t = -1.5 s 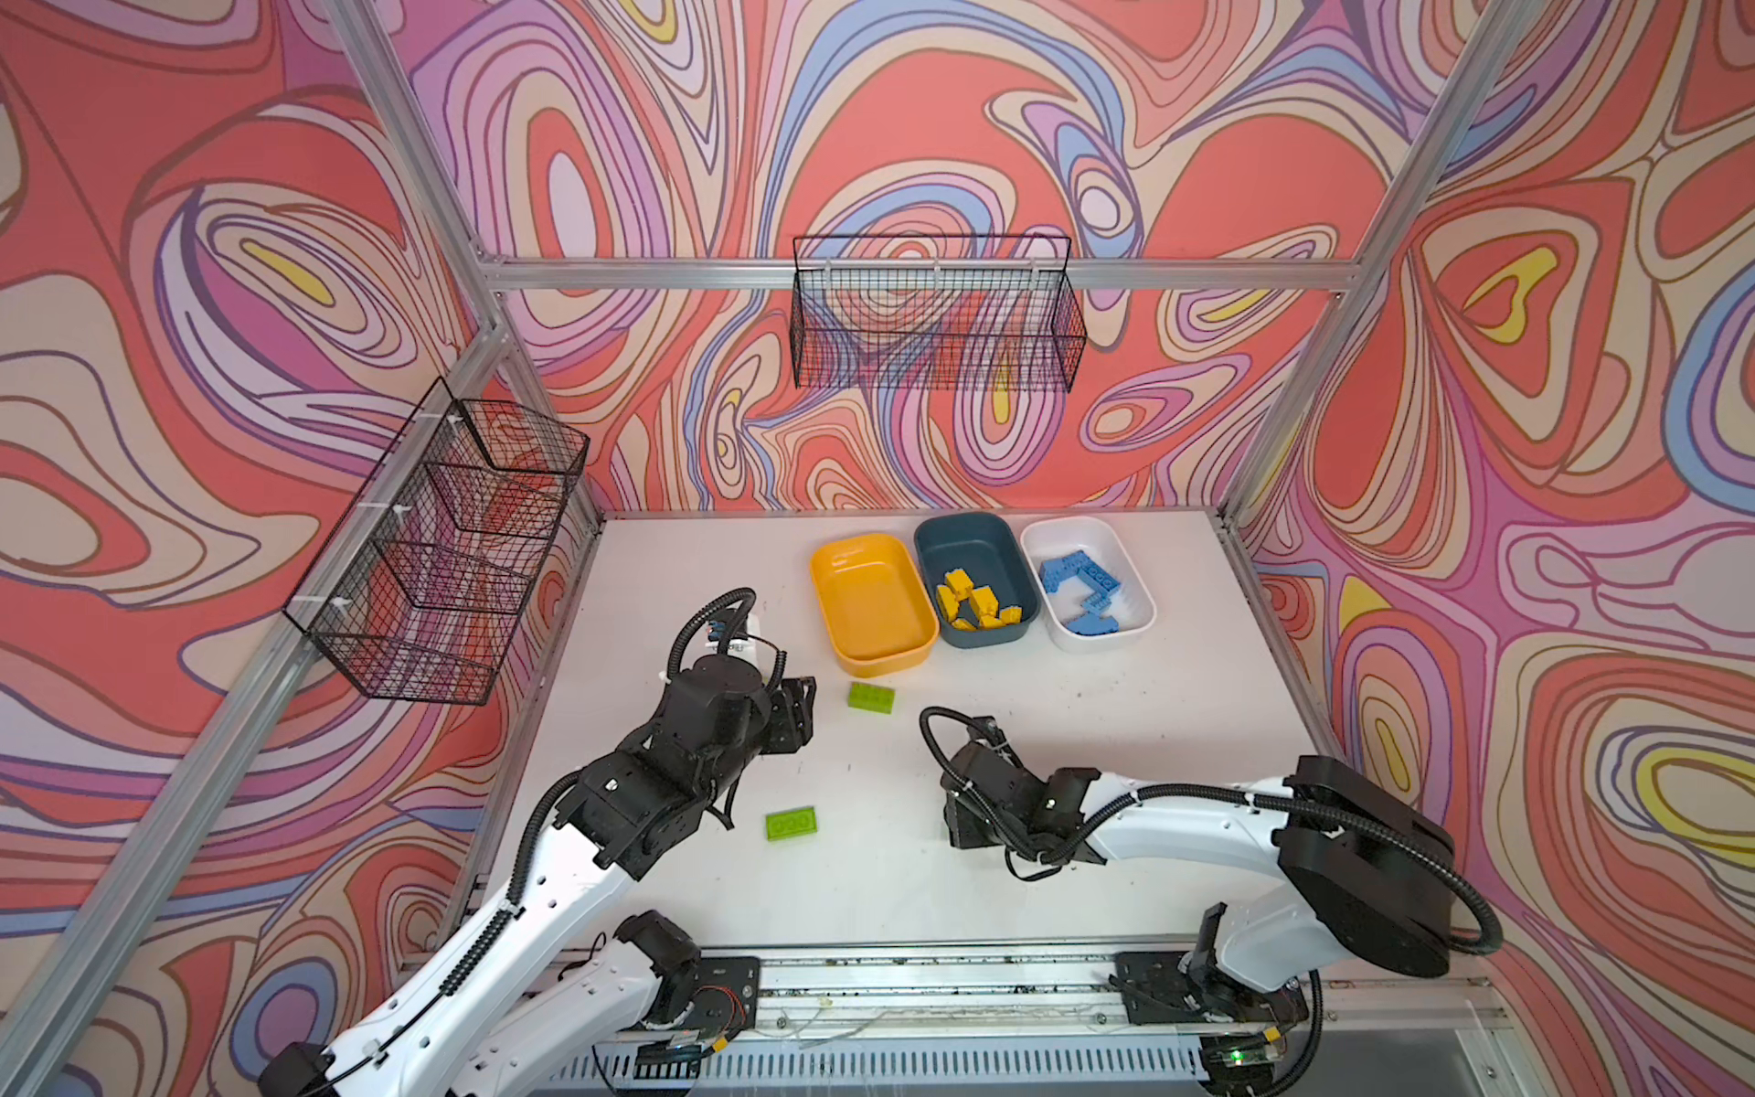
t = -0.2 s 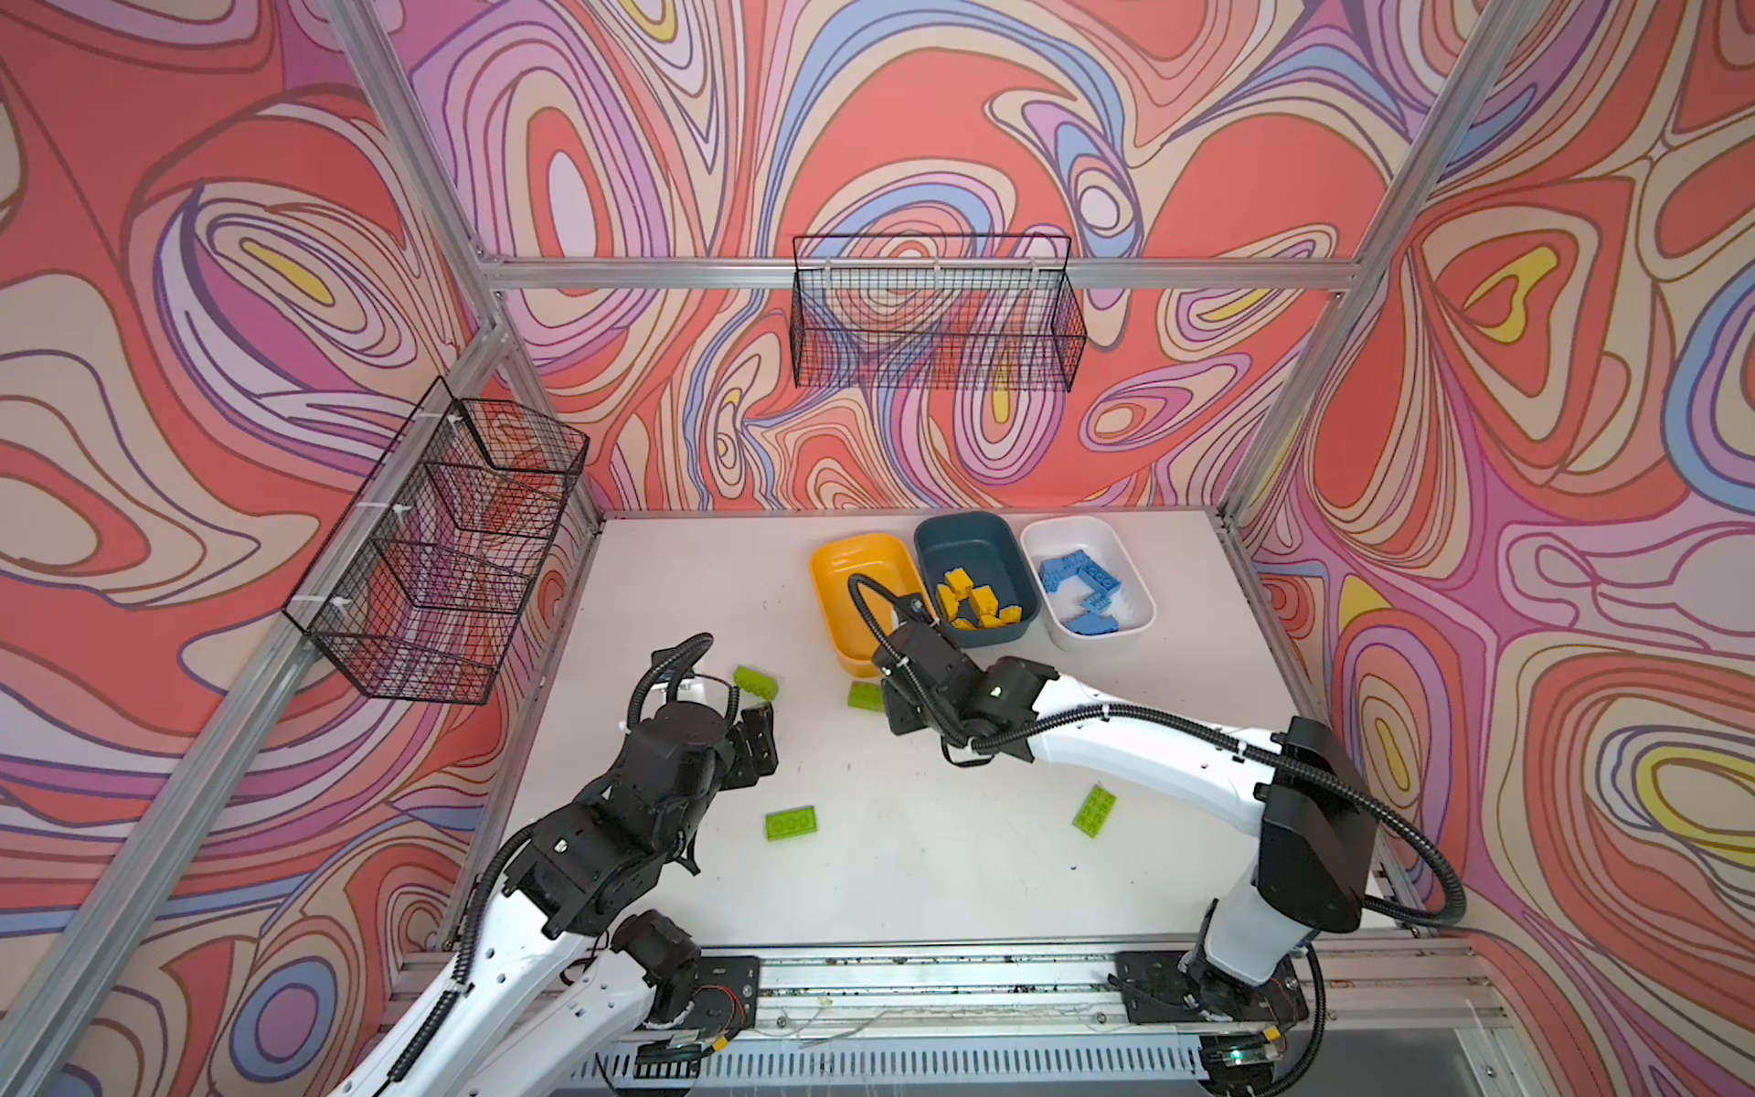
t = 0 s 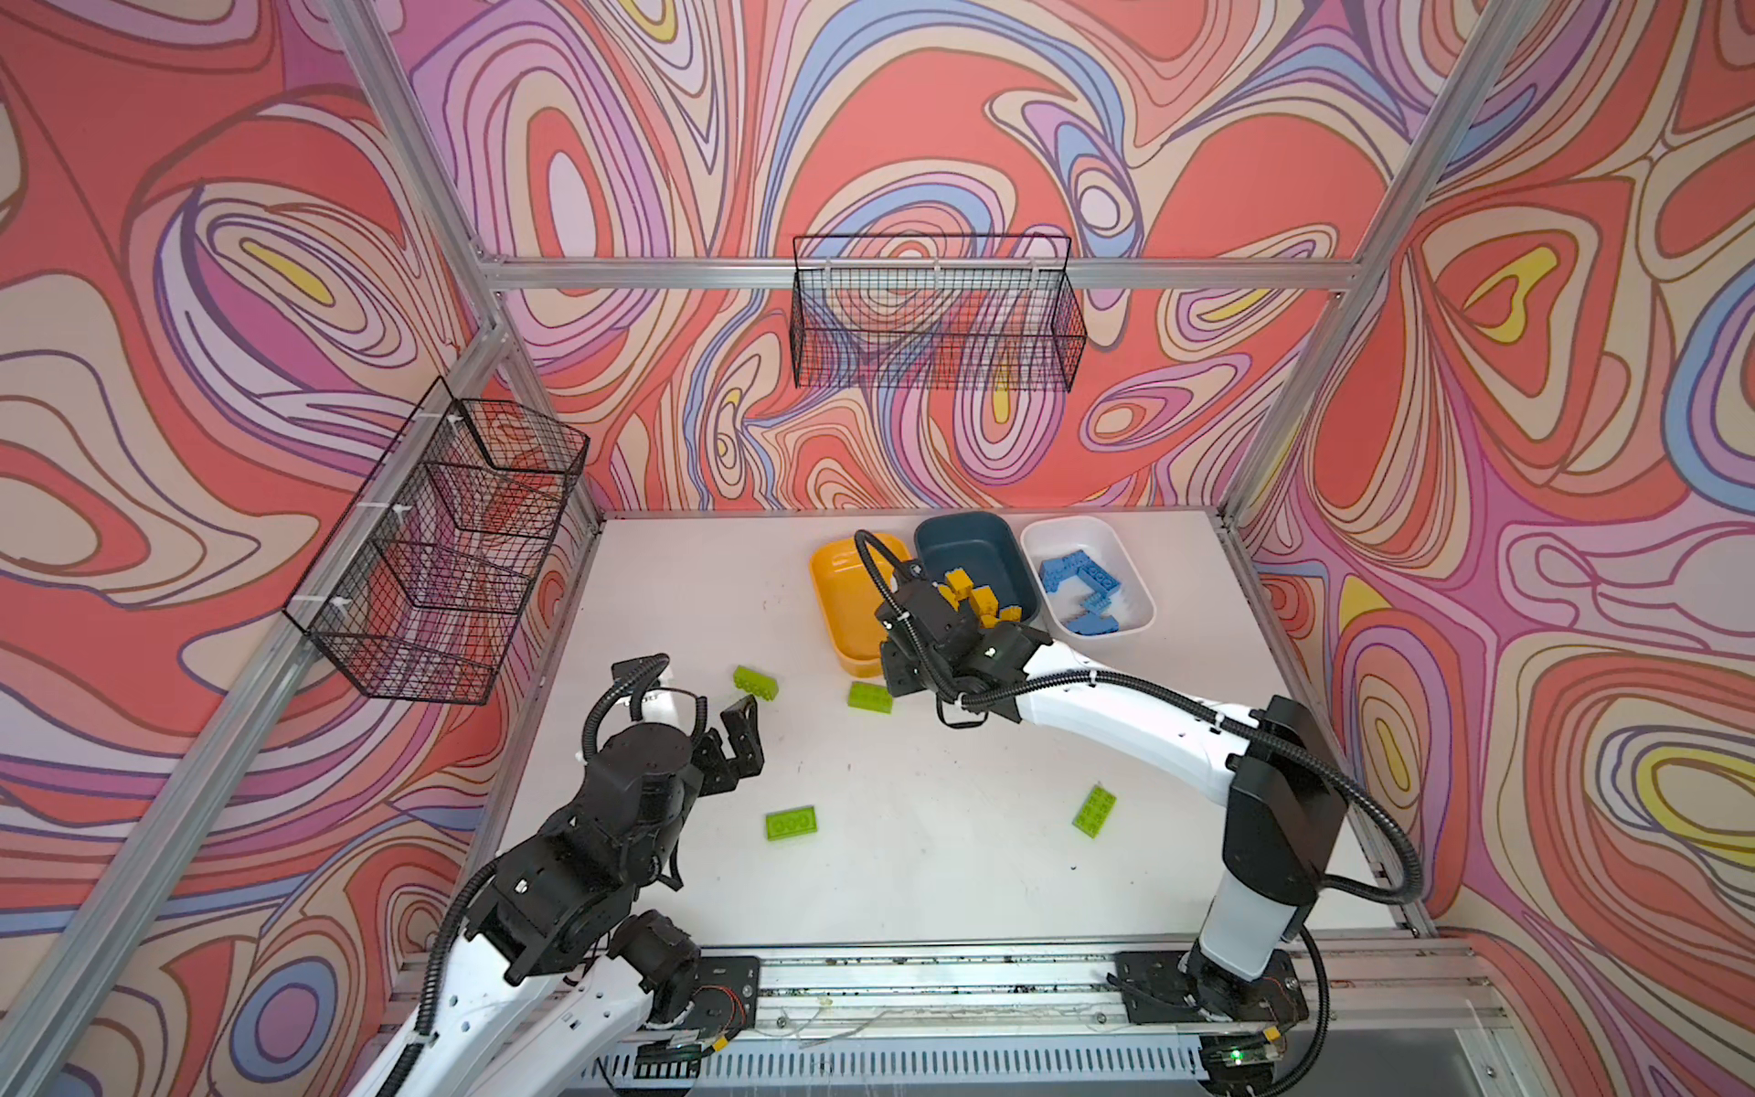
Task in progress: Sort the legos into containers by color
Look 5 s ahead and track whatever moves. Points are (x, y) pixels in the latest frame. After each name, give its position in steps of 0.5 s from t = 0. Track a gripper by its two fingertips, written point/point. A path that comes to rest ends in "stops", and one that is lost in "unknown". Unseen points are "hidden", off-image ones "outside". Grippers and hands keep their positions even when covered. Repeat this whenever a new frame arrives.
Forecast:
left gripper: (751, 699)/(760, 765) (763, 709)/(770, 770) (774, 718)/(780, 775) (784, 729)/(790, 783) (797, 760)/(804, 810) (819, 789)/(823, 833) (832, 803)/(835, 840) (830, 813)/(834, 844) (837, 796)/(842, 823) (869, 730)/(871, 755) (886, 651)/(888, 679)
right gripper: (891, 691)/(883, 655) (882, 660)/(876, 623) (873, 629)/(869, 590) (873, 608)/(870, 564) (924, 646)/(914, 598) (976, 702)/(961, 653) (991, 724)/(975, 673) (993, 727)/(976, 675) (993, 727)/(976, 675) (994, 730)/(977, 678) (1001, 756)/(986, 707)

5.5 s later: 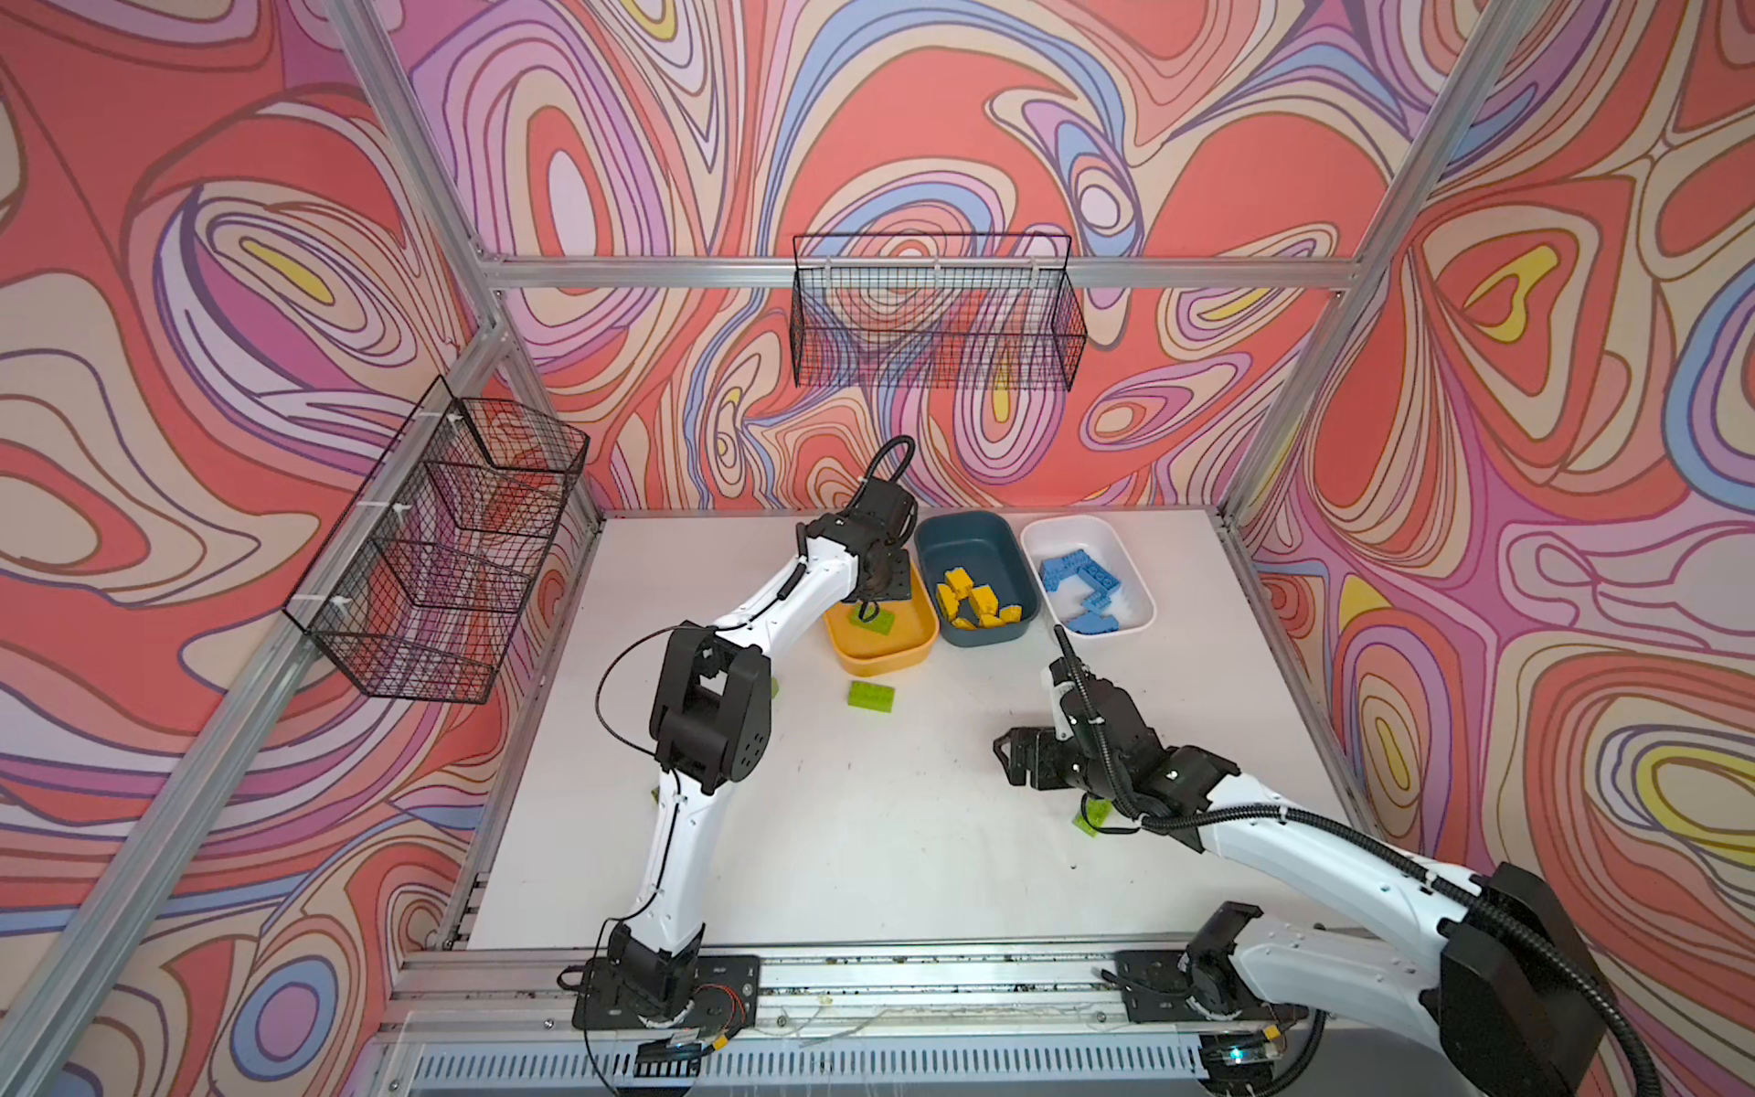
green lego brick: (1094, 809) (1094, 809) (1094, 809) (1094, 809) (1092, 808) (1089, 806) hidden hidden hidden (854, 632) (853, 636)
left gripper: (905, 568)/(905, 598) (894, 580)/(895, 622) (883, 593)/(885, 645) (858, 658)/(860, 711) (846, 687)/(849, 740) (841, 696)/(843, 749) (827, 714)/(830, 768) (798, 756)/(800, 808) (783, 779)/(787, 823) (782, 745)/(789, 784) (782, 678)/(797, 715)
right gripper: (1009, 784)/(995, 738) (1034, 781)/(1029, 733) (1059, 777)/(1063, 728) (1058, 799)/(1071, 755) (1054, 810)/(1069, 776) (1049, 792)/(1057, 759) (1013, 732)/(1015, 697) (915, 627)/(912, 595) (870, 608)/(866, 575) (896, 621)/(885, 583) (966, 680)/(948, 633)

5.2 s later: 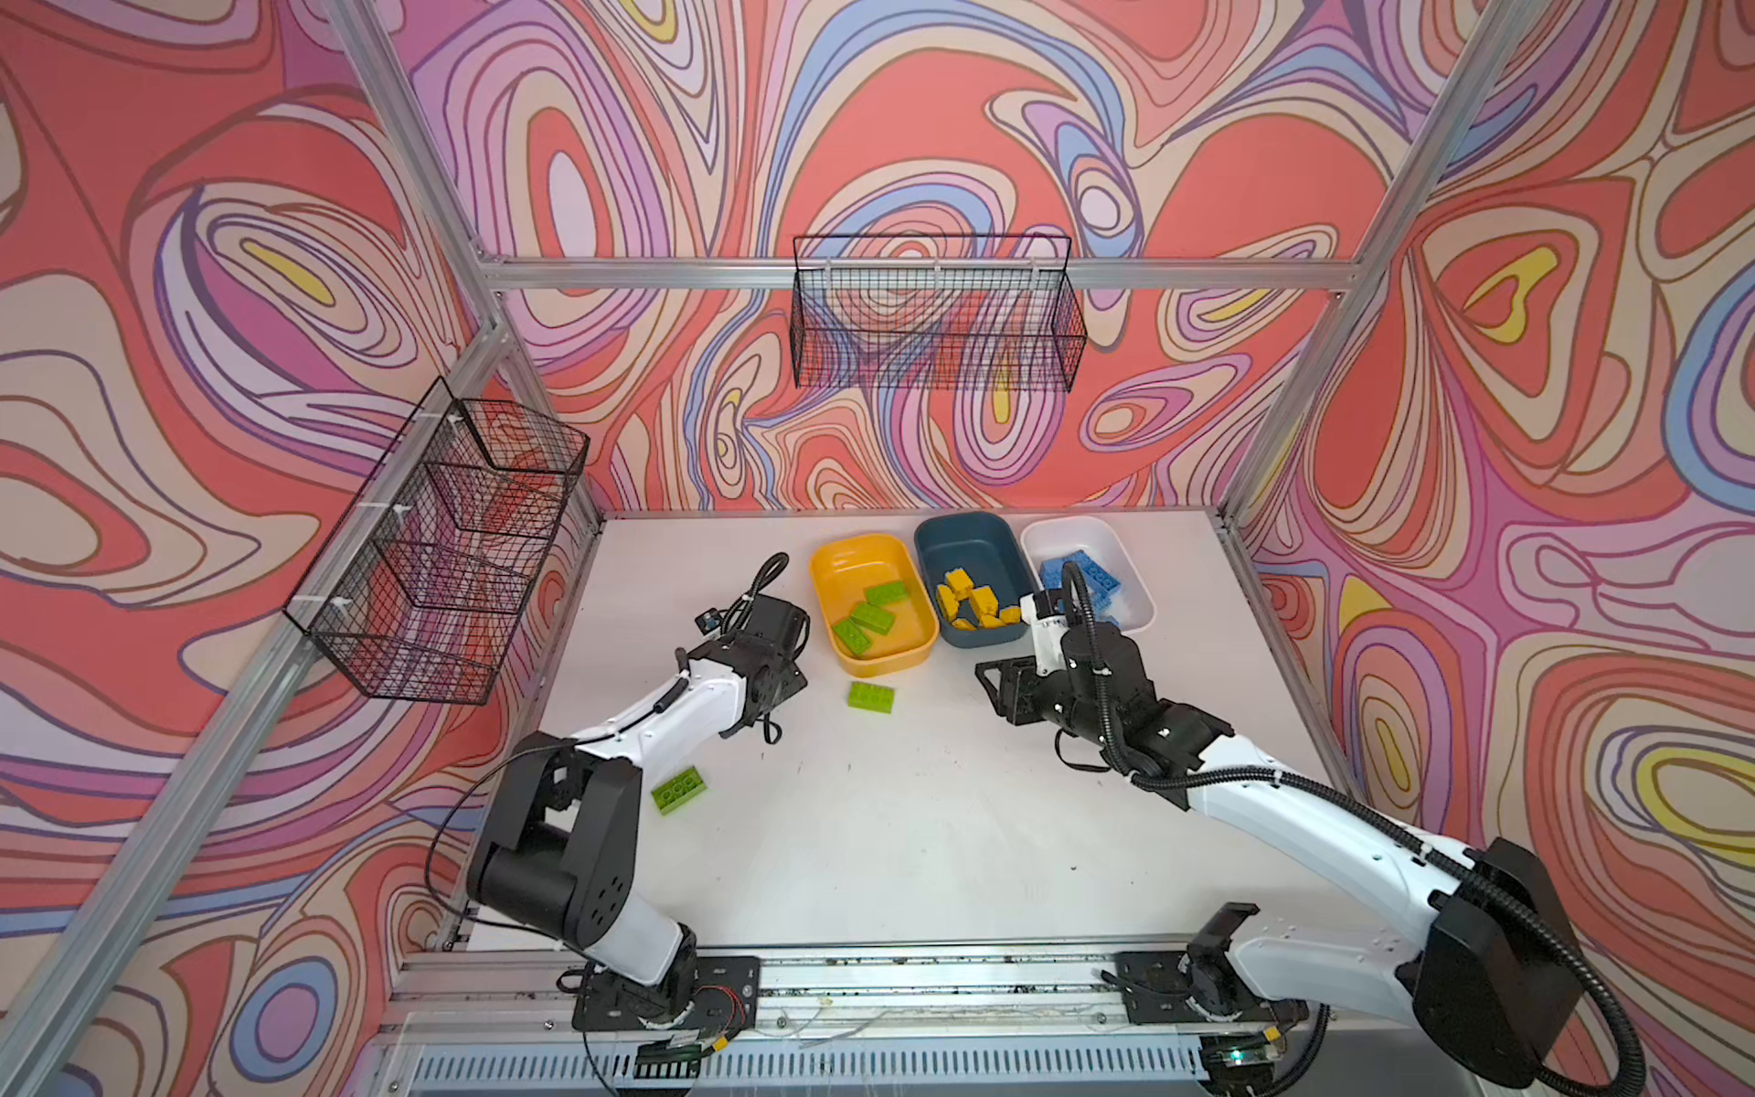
left gripper: (776, 658)/(798, 691) (773, 663)/(777, 694) (773, 666)/(764, 695) (818, 611)/(816, 638) (867, 566)/(871, 595) (882, 555)/(887, 591) (840, 557)/(845, 610) (767, 635)/(770, 697) (731, 691)/(736, 761) (718, 712)/(724, 785) (716, 716)/(721, 790)
right gripper: (995, 716)/(976, 664) (997, 727)/(976, 678) (998, 735)/(976, 688) (998, 736)/(976, 690) (997, 742)/(974, 695) (978, 754)/(954, 710) (924, 759)/(905, 719) (869, 749)/(862, 711) (837, 740)/(834, 701) (821, 726)/(807, 692) (812, 721)/(791, 692)

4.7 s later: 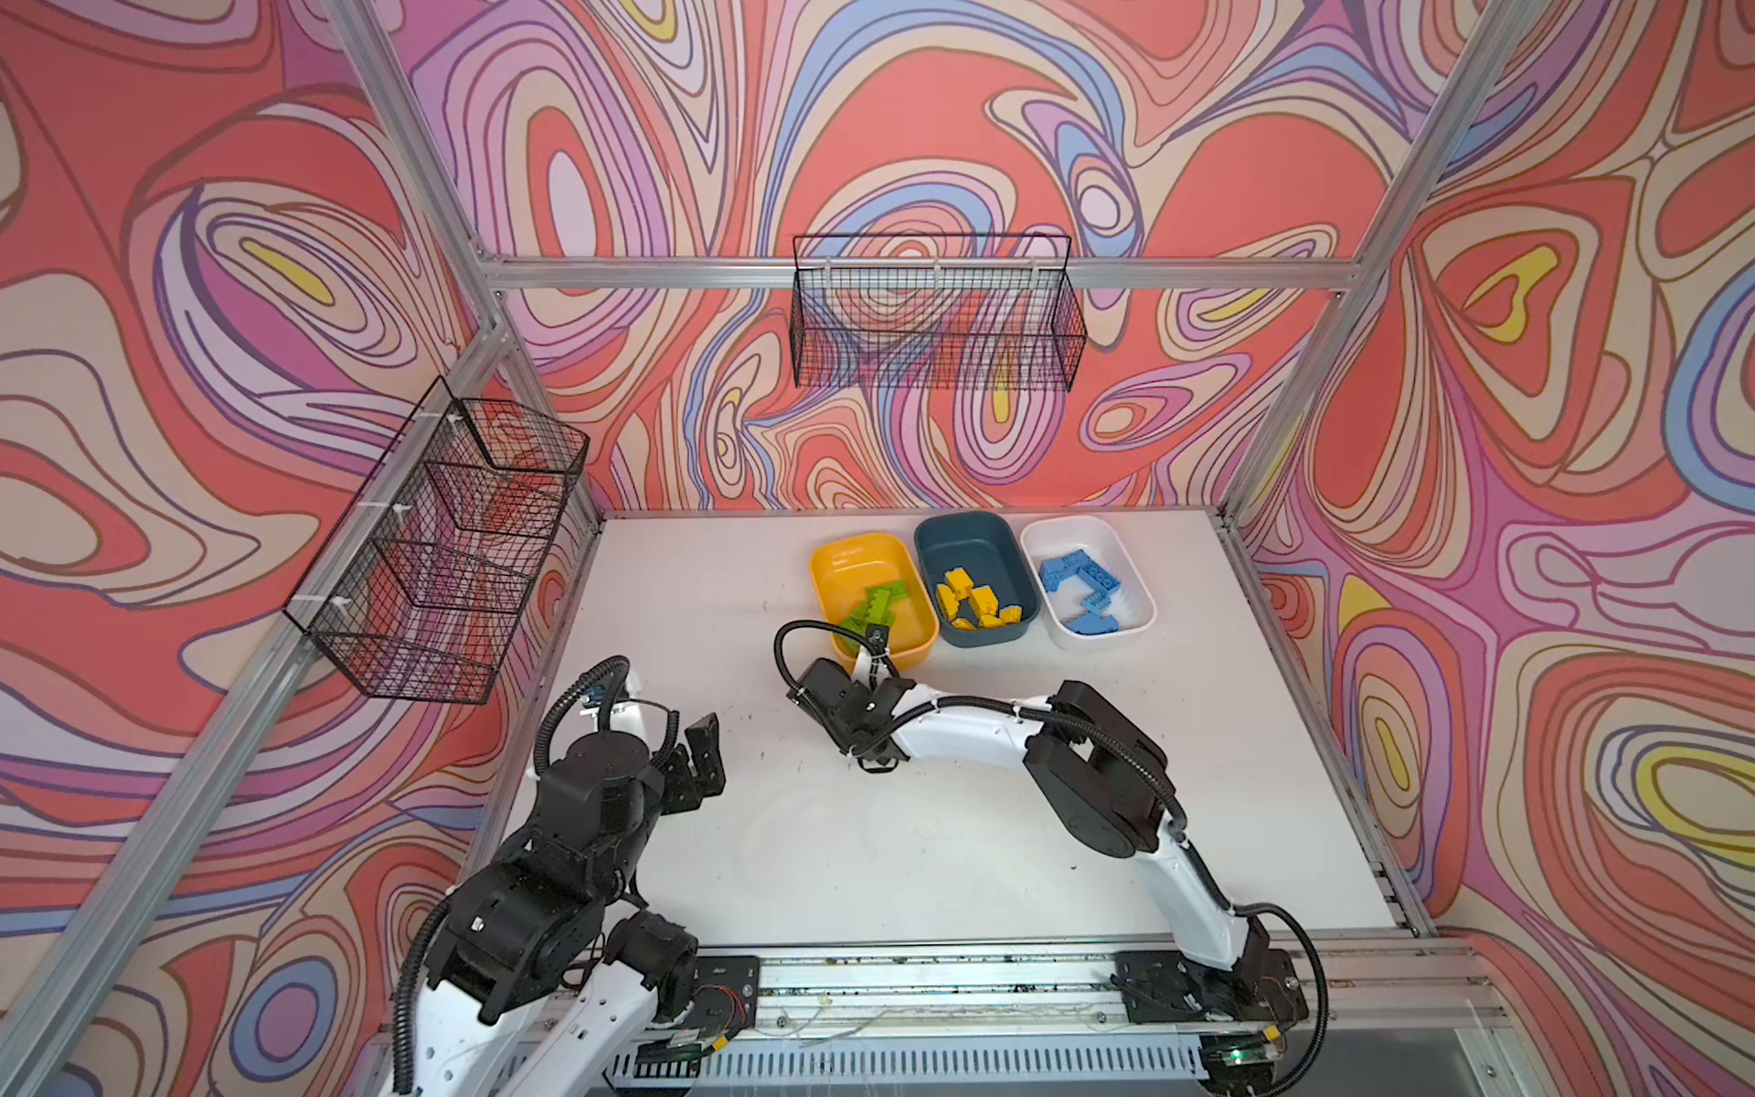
left gripper: (716, 716)/(721, 790) (716, 716)/(721, 790) (718, 716)/(727, 787) (725, 731)/(738, 791) (739, 761)/(753, 810) (733, 750)/(751, 796) (725, 738)/(747, 779) (721, 725)/(733, 767) (720, 737)/(737, 773) (719, 748)/(740, 778) (710, 759)/(730, 783)
right gripper: (817, 721)/(798, 688) (809, 721)/(787, 694) (831, 730)/(814, 699) (855, 696)/(849, 660) (869, 623)/(858, 587) (869, 615)/(856, 581) (869, 610)/(853, 577) (904, 633)/(884, 591) (934, 681)/(905, 637) (963, 729)/(925, 683) (965, 732)/(927, 686)

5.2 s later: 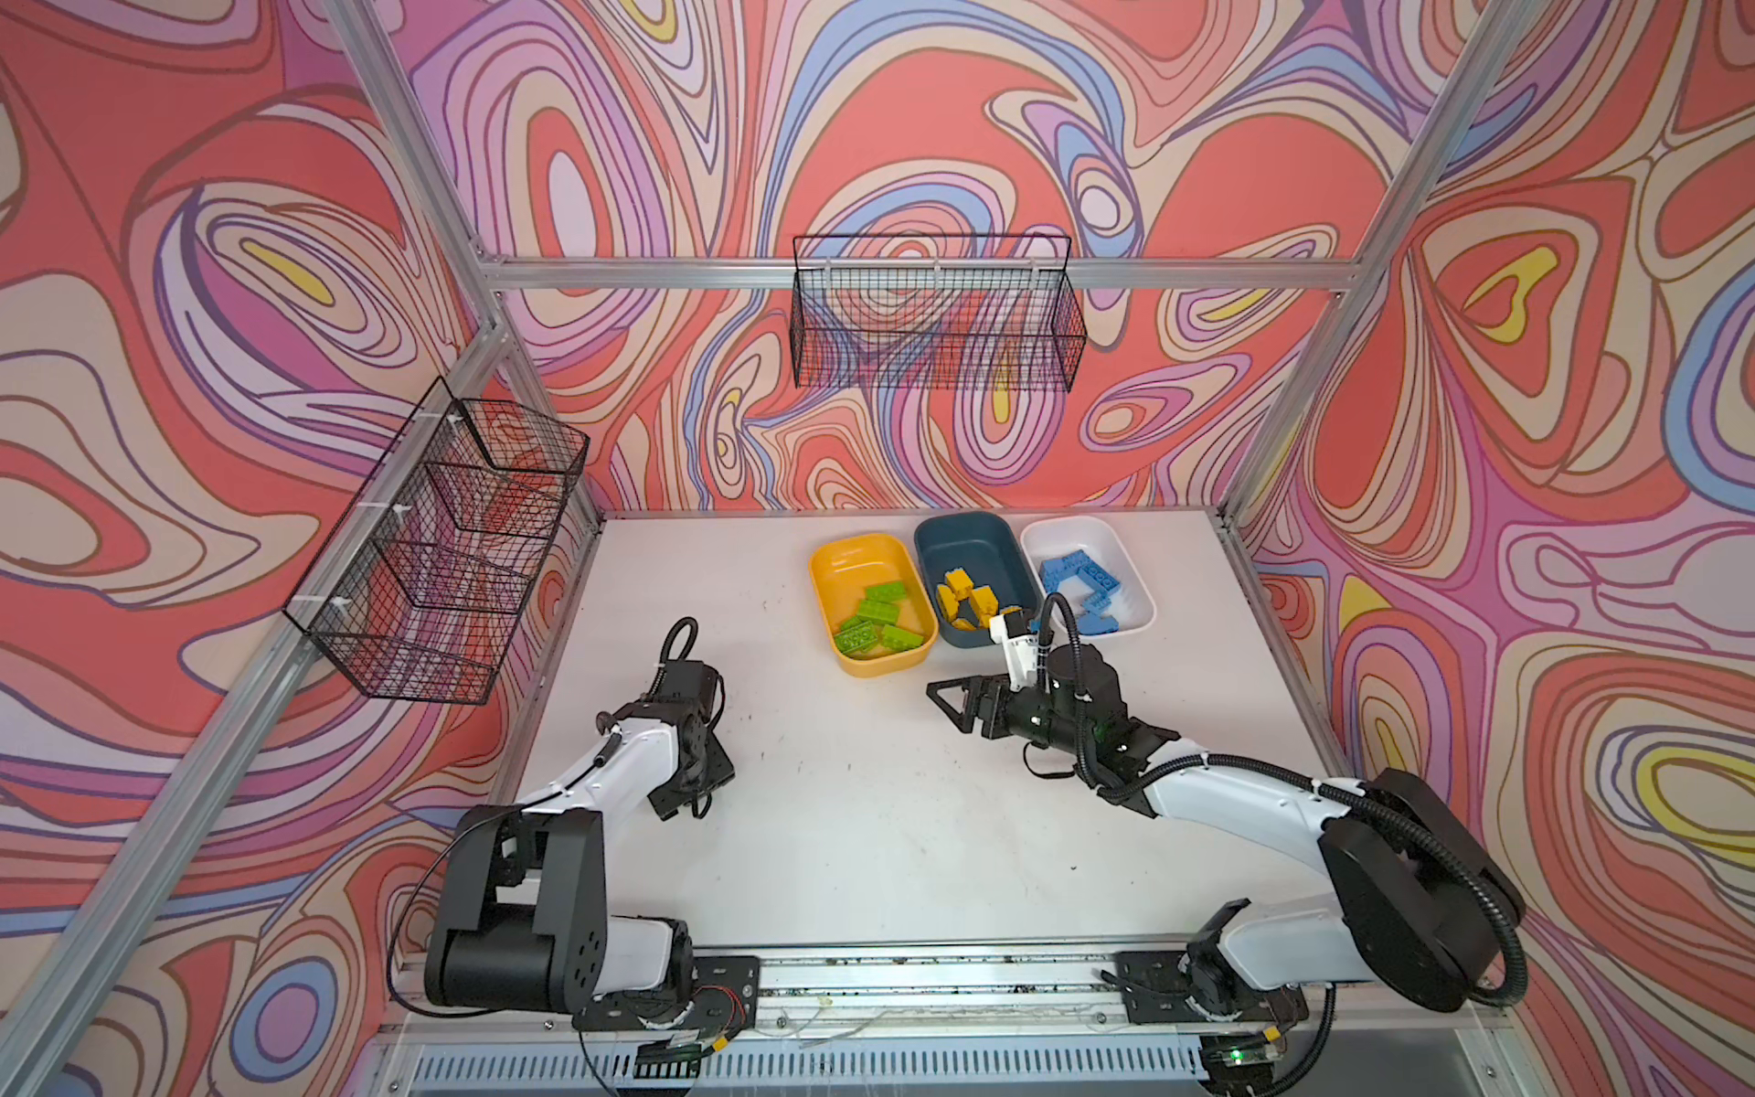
left gripper: (705, 762)/(724, 784) (707, 724)/(727, 751) (781, 660)/(795, 689) (855, 597)/(864, 627) (896, 566)/(902, 602) (900, 551)/(905, 591) (835, 609)/(840, 657) (758, 680)/(763, 734) (749, 664)/(757, 713) (647, 702)/(740, 691) (636, 664)/(735, 655)
right gripper: (965, 732)/(927, 686) (965, 732)/(927, 686) (968, 733)/(932, 687) (970, 735)/(937, 688) (971, 735)/(940, 688) (973, 731)/(947, 680) (1016, 718)/(1009, 666) (1073, 702)/(1096, 656) (1119, 666)/(1226, 677) (1122, 672)/(1217, 680) (1111, 650)/(1209, 658)

